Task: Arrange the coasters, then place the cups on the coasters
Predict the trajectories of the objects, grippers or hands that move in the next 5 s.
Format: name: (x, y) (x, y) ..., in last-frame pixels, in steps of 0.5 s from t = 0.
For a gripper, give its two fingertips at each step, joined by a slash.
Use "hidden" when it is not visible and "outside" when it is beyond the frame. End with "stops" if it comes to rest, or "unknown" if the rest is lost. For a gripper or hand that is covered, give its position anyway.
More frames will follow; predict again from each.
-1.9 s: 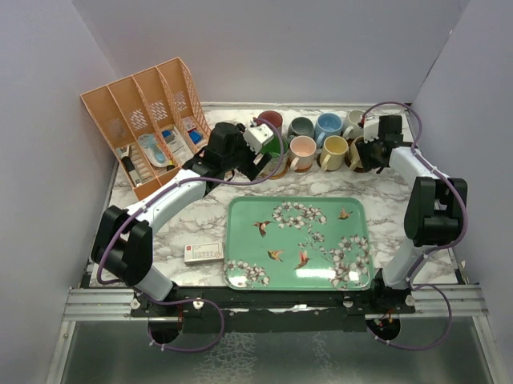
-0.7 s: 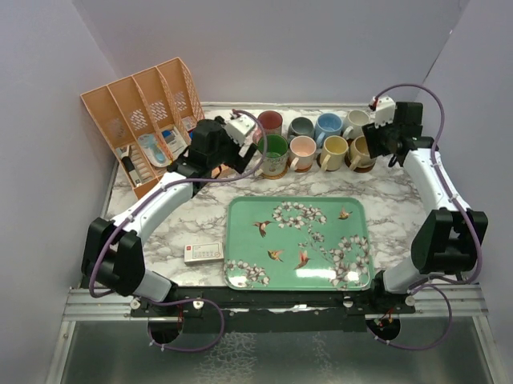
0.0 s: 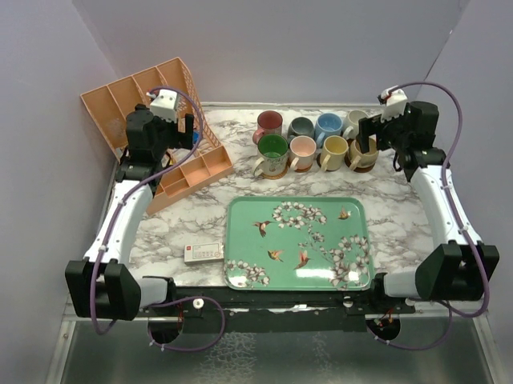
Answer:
robot's left gripper: (161, 121)/(192, 127) (148, 133)/(182, 140) (155, 141)/(187, 148) (157, 139)/(188, 148) (155, 138)/(188, 148) (156, 142)/(188, 152) stops
robot's right gripper: (357, 137)/(386, 127) (357, 144)/(387, 134) (361, 144)/(393, 132) (358, 149)/(389, 135) stops

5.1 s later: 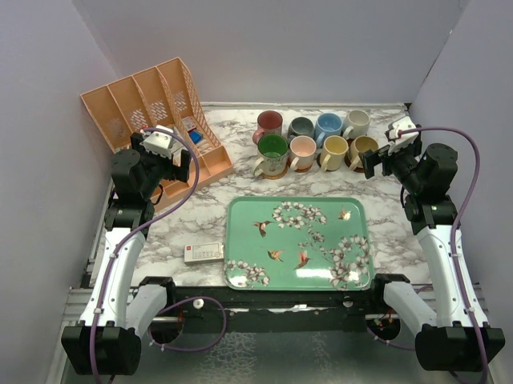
robot's right gripper: (360, 152)/(392, 136) (360, 153)/(391, 136) (359, 153)/(391, 136) (359, 153)/(391, 136) (360, 153)/(391, 136) (360, 153)/(391, 136) (359, 153)/(391, 136) (359, 153)/(391, 136) (359, 153)/(391, 136) (360, 153)/(391, 136) (372, 146)/(407, 135)

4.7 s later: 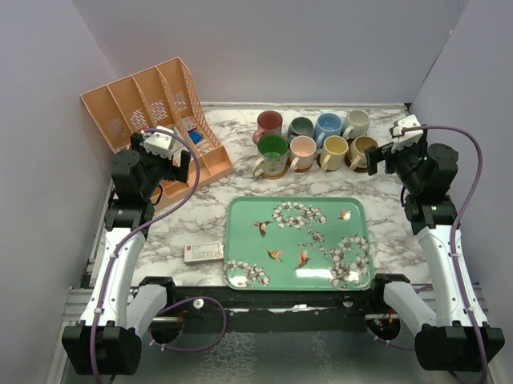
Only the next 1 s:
robot's left gripper: (159, 144)/(190, 155) (158, 145)/(190, 156) (146, 139)/(180, 147)

